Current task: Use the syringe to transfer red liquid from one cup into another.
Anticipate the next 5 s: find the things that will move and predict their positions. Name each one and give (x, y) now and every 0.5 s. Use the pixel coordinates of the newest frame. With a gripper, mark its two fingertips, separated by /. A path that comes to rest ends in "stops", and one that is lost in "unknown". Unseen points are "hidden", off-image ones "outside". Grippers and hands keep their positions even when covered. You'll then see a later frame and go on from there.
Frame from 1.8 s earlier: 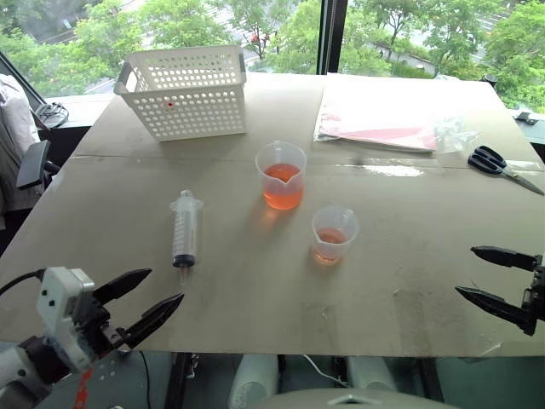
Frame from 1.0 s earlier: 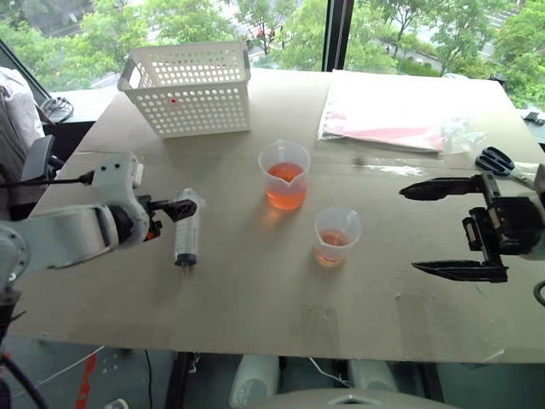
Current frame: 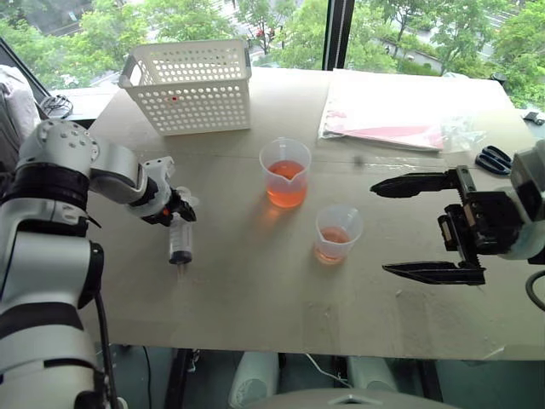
clear plastic syringe: (181, 229) (209, 118) (263, 95) (284, 130) (284, 136) (283, 141) (277, 140) (272, 136) (269, 133) (278, 130) (279, 115)
left gripper: (185, 210)/(196, 220) (215, 97)/(223, 101) (266, 77)/(280, 86) (285, 114)/(301, 128) (285, 120)/(301, 135) (284, 127)/(300, 142) (277, 125)/(294, 139) (271, 122)/(288, 136) (269, 123)/(286, 138) (277, 125)/(293, 140) (279, 107)/(296, 120)
right gripper: (370, 189)/(381, 267) (370, 122)/(350, 168) (379, 84)/(346, 108) (358, 78)/(322, 99) (329, 86)/(301, 105) (304, 96)/(290, 106) (287, 94)/(282, 99) (280, 86)/(275, 92) (278, 81)/(273, 86) (293, 67)/(277, 81) (328, 61)/(303, 84)

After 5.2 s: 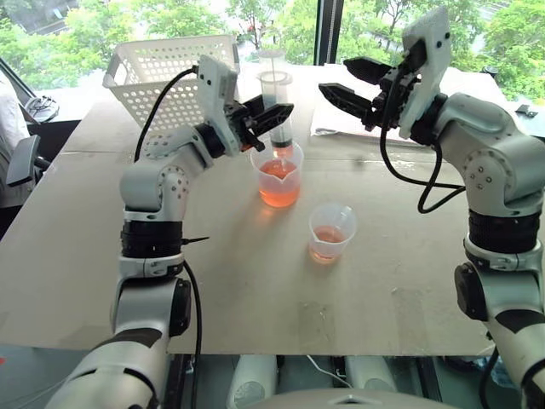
clear plastic syringe: (277, 106) (321, 75) (350, 152) (347, 164) (345, 173) (350, 173) (353, 175) (350, 179) (352, 178) (353, 158) (263, 169)
left gripper: (276, 95)/(294, 106) (320, 69)/(342, 83) (351, 147)/(366, 166) (347, 158)/(360, 181) (347, 166)/(359, 188) (352, 165)/(365, 188) (355, 164)/(369, 187) (353, 166)/(368, 189) (355, 164)/(370, 186) (355, 143)/(370, 167) (266, 152)/(278, 166)
right gripper: (343, 61)/(318, 86) (393, 75)/(367, 100) (410, 112)/(384, 140) (387, 108)/(364, 138) (364, 118)/(357, 126) (369, 118)/(362, 127) (367, 122)/(359, 132) (362, 130)/(355, 139) (367, 132)/(358, 145) (371, 139)/(350, 166) (389, 171)/(377, 213)

